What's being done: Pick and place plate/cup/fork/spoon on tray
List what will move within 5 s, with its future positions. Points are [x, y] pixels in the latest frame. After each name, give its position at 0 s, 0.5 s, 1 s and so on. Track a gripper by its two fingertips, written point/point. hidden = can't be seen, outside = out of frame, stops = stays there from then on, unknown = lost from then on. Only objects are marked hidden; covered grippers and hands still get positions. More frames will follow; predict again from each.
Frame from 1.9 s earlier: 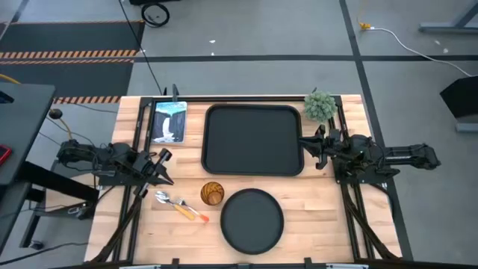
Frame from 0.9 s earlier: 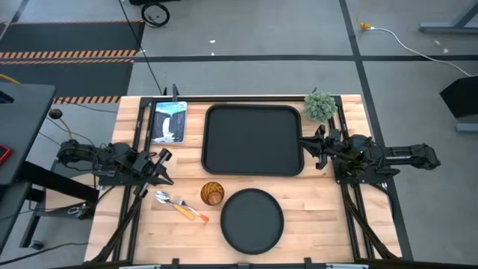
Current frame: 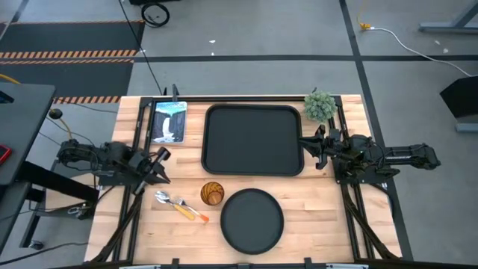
amber glass cup: [212, 194] [212, 194] [212, 194] [212, 194] [212, 194] [212, 194] [215, 189] [219, 182] [228, 167] [256, 129] [267, 117]
left gripper: [170, 182]/[170, 183] [183, 174]/[183, 176] [195, 171]/[195, 174] [207, 174]/[206, 183] [218, 176]/[213, 188] [215, 181]/[212, 190] [215, 180]/[214, 187] [219, 173]/[217, 179] [228, 160]/[226, 164] [255, 123]/[253, 126] [266, 111]/[264, 115]

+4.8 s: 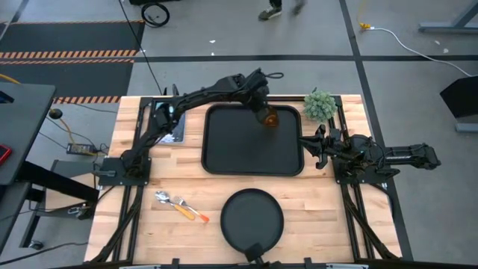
amber glass cup: [267, 116] [267, 119] [267, 120] [268, 120] [268, 120] [274, 118] [277, 117] [280, 116] [282, 115] stops
left gripper: [266, 110]/[264, 114] [266, 113]/[264, 117] [267, 114]/[264, 117] [266, 115]/[264, 119] [265, 116]/[264, 121] [270, 115]/[269, 120] [273, 114]/[272, 119] [276, 113]/[275, 118] [278, 111]/[277, 118] [279, 108]/[278, 118] [271, 126]/[268, 135]

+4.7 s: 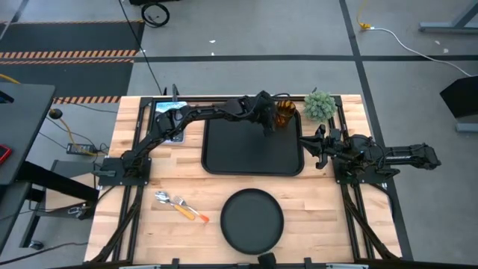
round black plate: [252, 221] [252, 221] [252, 221] [252, 221] [252, 221] [252, 221] [252, 221] [255, 216] [264, 186] [270, 152] [271, 143]
left gripper: [280, 108]/[279, 118] [266, 138]/[262, 146] [251, 169]/[244, 174] [239, 194]/[230, 198] [233, 195]/[229, 204] [231, 197]/[229, 205] [231, 201]/[232, 204] [234, 196]/[235, 199] [242, 166]/[243, 169] [247, 136]/[248, 139] [247, 126]/[249, 132]

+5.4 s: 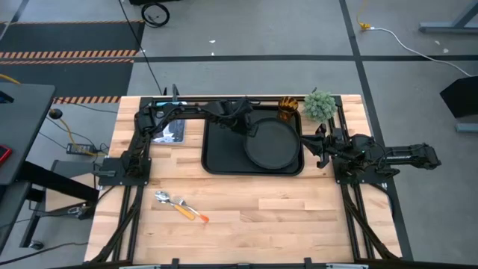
fork with orange handle: [193, 210] [193, 210] [193, 210] hidden hidden hidden hidden hidden hidden hidden [217, 181]
left gripper: [246, 125]/[249, 133] [233, 138]/[229, 146] [220, 186]/[207, 188] [212, 195]/[198, 198] [204, 203]/[190, 207] [200, 207]/[186, 211] [198, 207]/[186, 211] [197, 207]/[188, 210] [196, 207]/[190, 209] [195, 207]/[192, 208] [219, 179]/[216, 179]

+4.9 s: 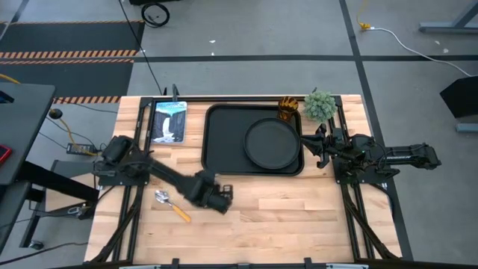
fork with orange handle: [214, 191] [233, 143] stops
left gripper: [215, 188]/[212, 188] [234, 140]/[231, 140] [232, 140]/[229, 140] [234, 142]/[227, 142] [221, 163]/[210, 163] [201, 192]/[188, 193] [187, 198]/[174, 202] [179, 202]/[165, 207] [176, 198]/[162, 203] [174, 198]/[162, 203] [177, 201]/[164, 207]

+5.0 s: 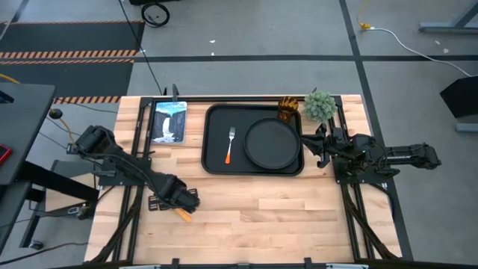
spoon with yellow handle: [173, 206] [172, 206] [172, 206] [173, 208] [176, 209] [190, 191] [211, 161] [220, 138] stops
left gripper: [177, 201]/[164, 207] [175, 201]/[163, 207] [174, 202]/[165, 206] [175, 203]/[170, 205] [177, 204]/[174, 205] [191, 187]/[188, 187] [213, 156]/[210, 156] [222, 134]/[219, 134] [221, 136]/[218, 135] [223, 137]/[217, 135] [226, 138]/[216, 135]

